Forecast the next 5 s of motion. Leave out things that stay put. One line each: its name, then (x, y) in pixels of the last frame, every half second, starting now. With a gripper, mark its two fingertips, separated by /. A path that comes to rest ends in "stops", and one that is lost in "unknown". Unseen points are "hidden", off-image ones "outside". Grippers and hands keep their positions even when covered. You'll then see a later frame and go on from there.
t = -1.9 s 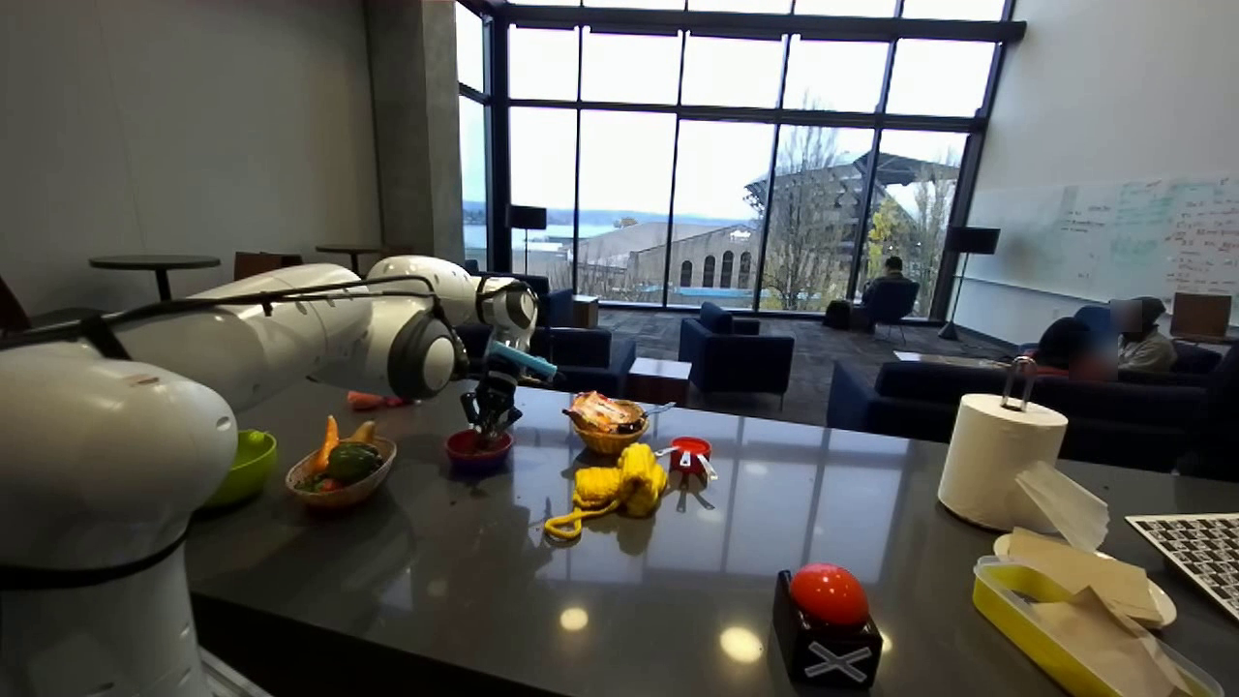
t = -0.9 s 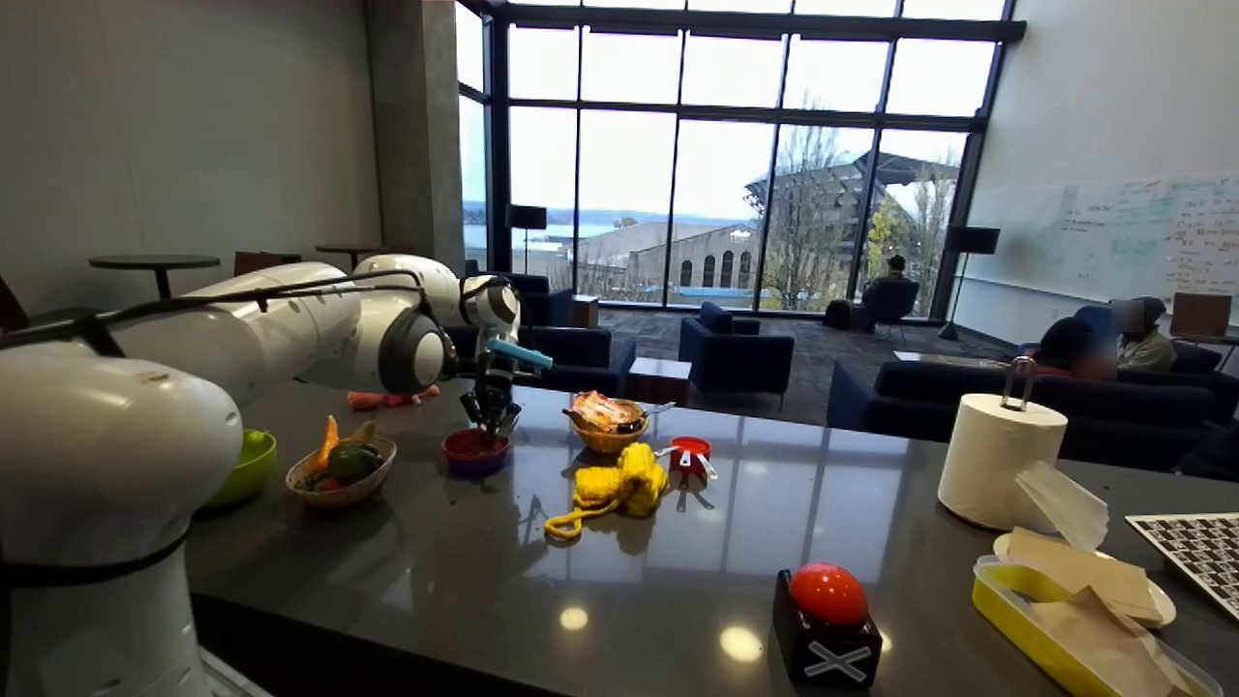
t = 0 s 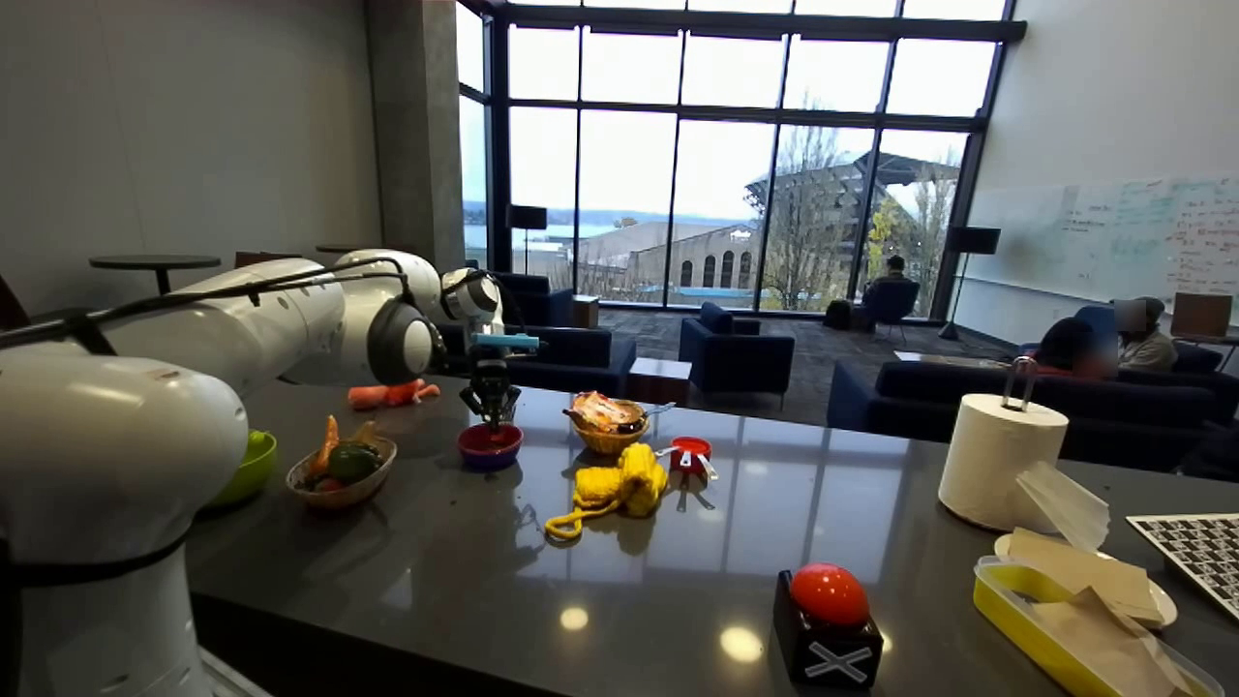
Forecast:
robot gripper: (490, 424)/(498, 424) (513, 424)/(521, 422) (519, 424)/(527, 422) (506, 422)/(514, 420) (495, 419)/(503, 417) (494, 418)/(501, 416) (492, 414)/(500, 412) (493, 408)/(501, 406) (488, 405)/(496, 403) (474, 409)/(482, 409) (472, 420)/(480, 420)

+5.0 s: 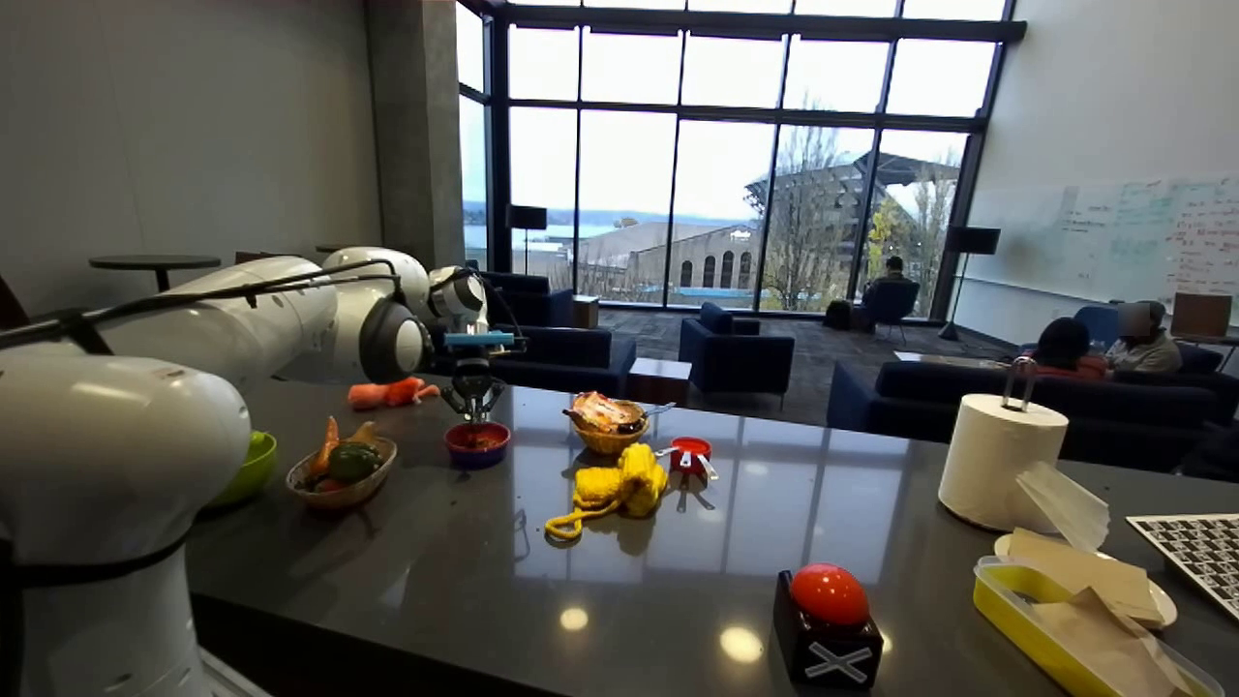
small metal spoon: (476, 430) (481, 431) (486, 432) (480, 431) (474, 430) (470, 430) (486, 432) (502, 433) (502, 434) (491, 432) (490, 433)
robot gripper: (472, 420)/(480, 420) (479, 421)/(487, 421) (486, 422)/(494, 422) (478, 419)/(486, 419) (470, 417)/(478, 417) (464, 415)/(472, 415) (482, 419)/(489, 419) (499, 423)/(507, 423) (500, 424)/(508, 424) (487, 420)/(495, 420) (484, 420)/(494, 420)

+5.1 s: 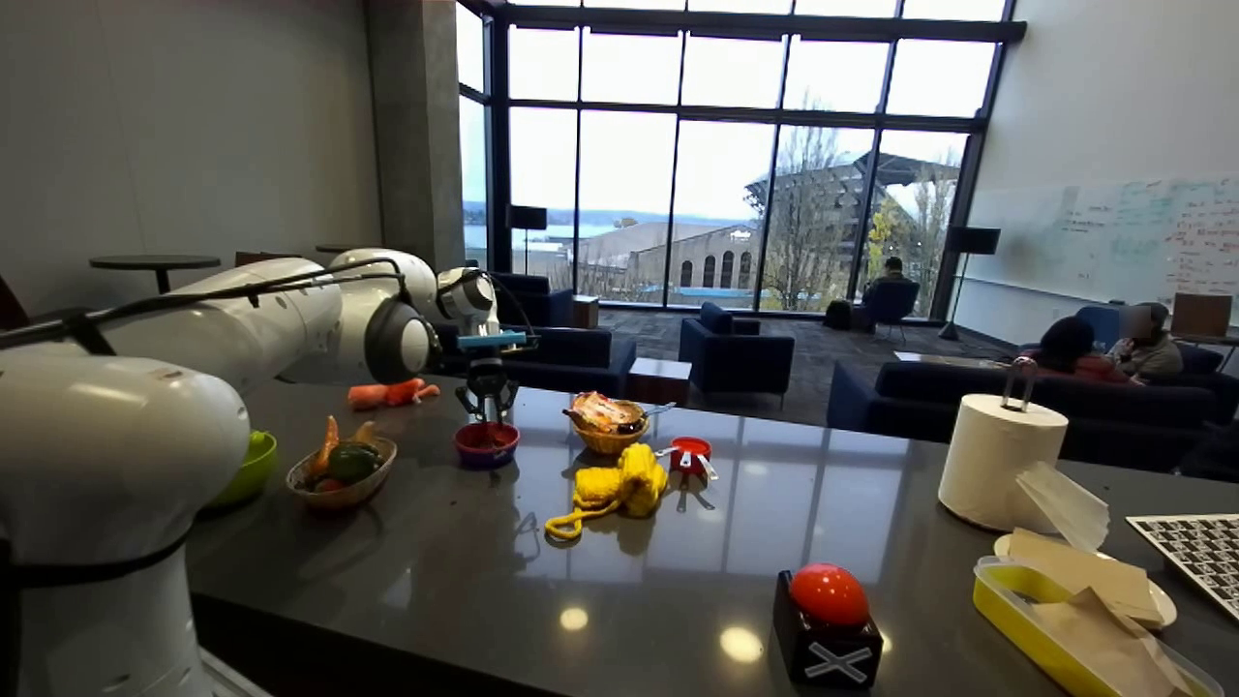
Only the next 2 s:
robot gripper: (484, 420)/(494, 420) (472, 410)/(510, 407) (462, 382)/(509, 379) (461, 347)/(506, 344) (464, 329)/(509, 327)

